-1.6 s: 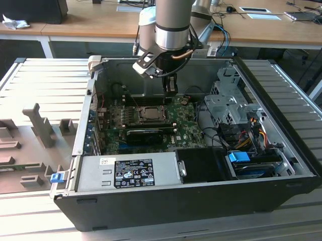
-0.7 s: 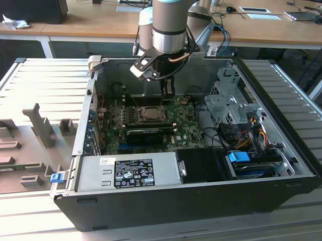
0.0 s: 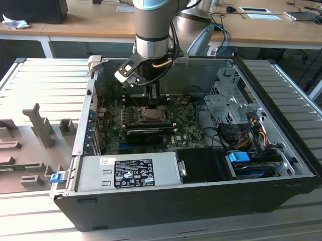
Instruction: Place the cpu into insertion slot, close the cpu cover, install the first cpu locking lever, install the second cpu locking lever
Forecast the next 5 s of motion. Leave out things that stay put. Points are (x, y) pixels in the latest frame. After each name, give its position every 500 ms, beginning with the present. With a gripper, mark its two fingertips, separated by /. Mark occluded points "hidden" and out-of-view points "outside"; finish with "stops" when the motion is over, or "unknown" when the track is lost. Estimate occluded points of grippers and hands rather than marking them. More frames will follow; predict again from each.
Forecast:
gripper: (154, 113)/(154, 113) (153, 113)/(153, 112) (153, 112)/(153, 112) (153, 111)/(153, 111) (153, 109)/(153, 109) (153, 108)/(153, 108) (154, 107)/(153, 107) (154, 104)/(154, 104) (154, 100)/(154, 100) stops

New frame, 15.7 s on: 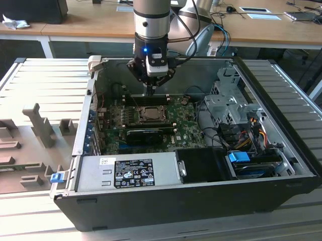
gripper: (152, 99)/(152, 99) (152, 99)/(151, 99) (152, 99)/(151, 99) (152, 99)/(151, 99) (152, 99)/(151, 99) (151, 99)/(151, 99) (151, 99)/(151, 99) (151, 99)/(151, 99) (149, 99)/(148, 99) (143, 99)/(143, 99) (138, 100)/(138, 100)

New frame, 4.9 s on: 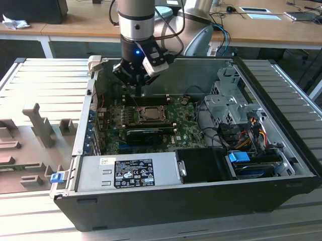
thin metal cpu locking lever: (133, 99) (133, 99) (133, 99) (133, 99) (133, 99) (133, 99) (141, 100) (149, 102) stops
gripper: (140, 100)/(140, 100) (133, 101)/(132, 101) (128, 103)/(127, 103) (126, 103)/(125, 103) (125, 103)/(125, 103) (125, 100)/(125, 100) (131, 100)/(131, 100) (144, 99)/(144, 99) (149, 100)/(149, 100) (149, 102)/(149, 102) (151, 102)/(151, 102)

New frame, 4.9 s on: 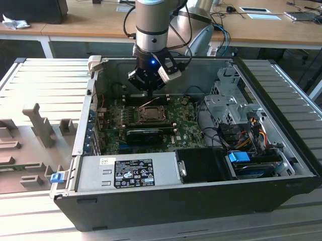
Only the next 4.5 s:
gripper: (151, 102)/(150, 102) (152, 102)/(152, 102) (154, 102)/(154, 102) (155, 103)/(155, 103) (155, 104)/(155, 104) (155, 104)/(155, 105) stops

